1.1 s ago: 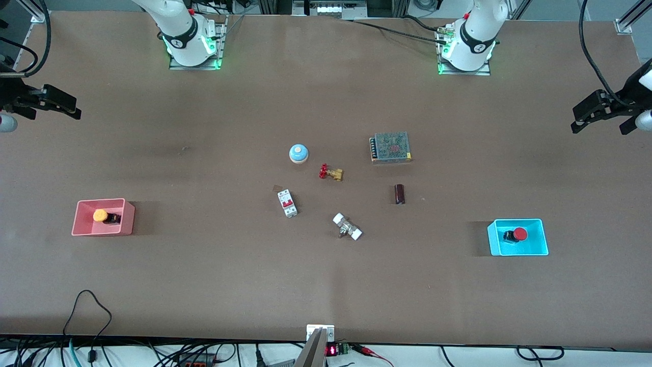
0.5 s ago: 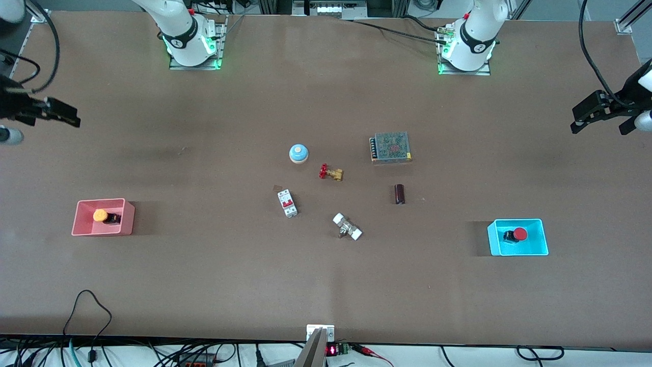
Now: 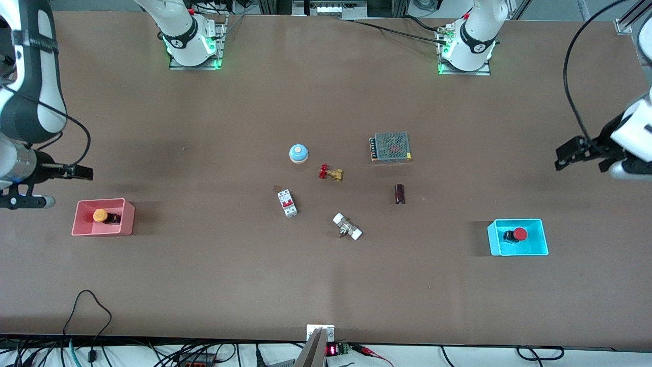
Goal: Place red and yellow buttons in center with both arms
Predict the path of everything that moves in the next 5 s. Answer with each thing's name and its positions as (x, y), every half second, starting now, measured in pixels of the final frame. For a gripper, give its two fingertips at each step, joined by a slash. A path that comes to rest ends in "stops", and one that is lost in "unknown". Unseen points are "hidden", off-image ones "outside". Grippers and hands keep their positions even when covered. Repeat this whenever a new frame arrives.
yellow push button: (106, 216) (106, 216) (106, 216) (106, 216) (106, 216) (106, 216) (106, 215) (104, 214) (100, 211) (129, 205) (190, 206)
red push button: (517, 234) (517, 234) (517, 234) (517, 234) (517, 234) (521, 233) (527, 231) (513, 227) (460, 221) (424, 222) (416, 222)
robot's left gripper: (557, 168)/(598, 169) (538, 207)/(572, 208) (527, 229)/(559, 230) (511, 236)/(540, 236) (505, 234)/(531, 234) (510, 233)/(523, 233) (522, 234)/(535, 234) (508, 224)/(522, 224) (452, 218)/(465, 216) (413, 221)/(425, 219) (409, 222)/(421, 220)
robot's right gripper: (54, 175)/(89, 177) (64, 202)/(98, 201) (76, 212)/(107, 210) (84, 214)/(113, 212) (86, 215)/(115, 212) (91, 217)/(115, 215) (92, 218)/(115, 216) (99, 218)/(111, 217) (80, 209)/(93, 208) (124, 208)/(136, 205) (188, 210)/(199, 208)

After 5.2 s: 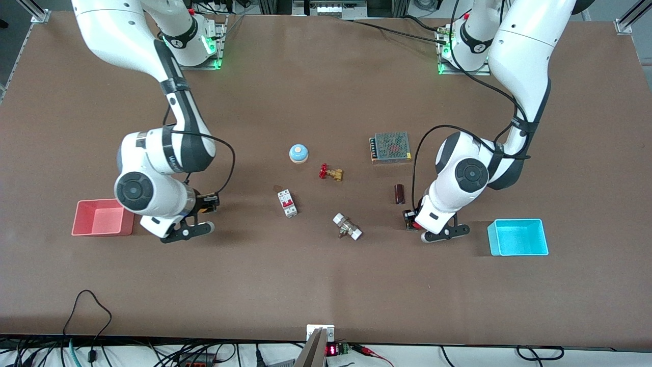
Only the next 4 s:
yellow push button: (209, 206) (232, 208) stops
robot's left gripper: (408, 222)/(422, 219) (409, 226)/(432, 221) (433, 229)/(462, 223) (478, 217)/(511, 214) (529, 186)/(568, 186) (546, 161)/(588, 163) (555, 147)/(599, 149) (558, 142)/(603, 144) (558, 142)/(603, 144)
robot's right gripper: (199, 208)/(210, 205) (219, 210)/(230, 208) (230, 213)/(241, 213) (220, 218)/(249, 219) (179, 204)/(211, 207) (145, 199)/(178, 205) (34, 166)/(73, 169) (27, 144)/(70, 144) (27, 135)/(70, 135)

